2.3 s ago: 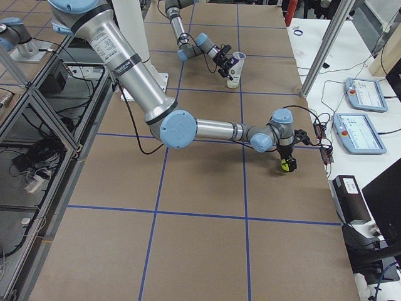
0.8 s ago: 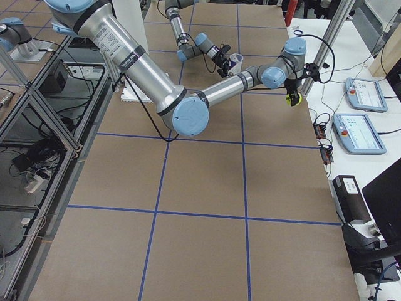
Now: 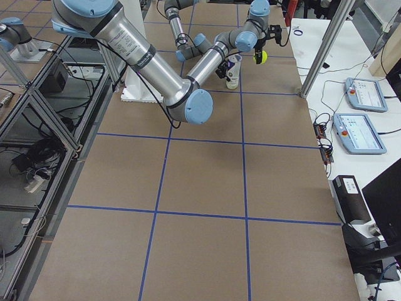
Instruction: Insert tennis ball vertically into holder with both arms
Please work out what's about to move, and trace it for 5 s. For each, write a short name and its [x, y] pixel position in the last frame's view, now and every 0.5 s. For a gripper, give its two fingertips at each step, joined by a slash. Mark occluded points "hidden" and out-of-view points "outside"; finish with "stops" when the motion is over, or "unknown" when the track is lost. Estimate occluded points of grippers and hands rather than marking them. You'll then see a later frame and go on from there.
yellow tennis ball: [261, 56] [247, 49] [241, 49] [237, 52] [235, 62] [234, 72] [233, 76] stops
robot's left gripper: [237, 74]/[229, 81] [236, 74]/[229, 82] [236, 74]/[229, 82] [236, 74]/[229, 82] [236, 74]/[229, 82] [236, 74]/[229, 82] [236, 74]/[229, 82] [236, 74]/[229, 82] [232, 68]/[225, 76] [221, 60]/[213, 68] [222, 44]/[215, 53]
robot's right gripper: [257, 53]/[258, 63] [243, 45]/[244, 54] [237, 48]/[238, 57] [234, 48]/[235, 57] [233, 48]/[233, 57] [231, 47]/[232, 59] [231, 45]/[232, 57] [232, 44]/[232, 56] [234, 42]/[234, 54] [236, 44]/[236, 57] [241, 78]/[244, 90]

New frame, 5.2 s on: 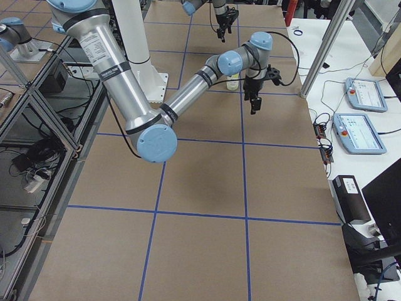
robot's left gripper: [229, 35]/[223, 43] [242, 12]/[236, 19] outside/[239, 1] outside outside outside outside stops
robot's right gripper: [246, 100]/[252, 113] [254, 158]/[264, 176] [251, 189]/[260, 211] [240, 208]/[247, 231] [238, 208]/[244, 232] [235, 205]/[237, 229] [231, 206]/[232, 230] [228, 201]/[227, 224] [226, 187]/[224, 209] stops

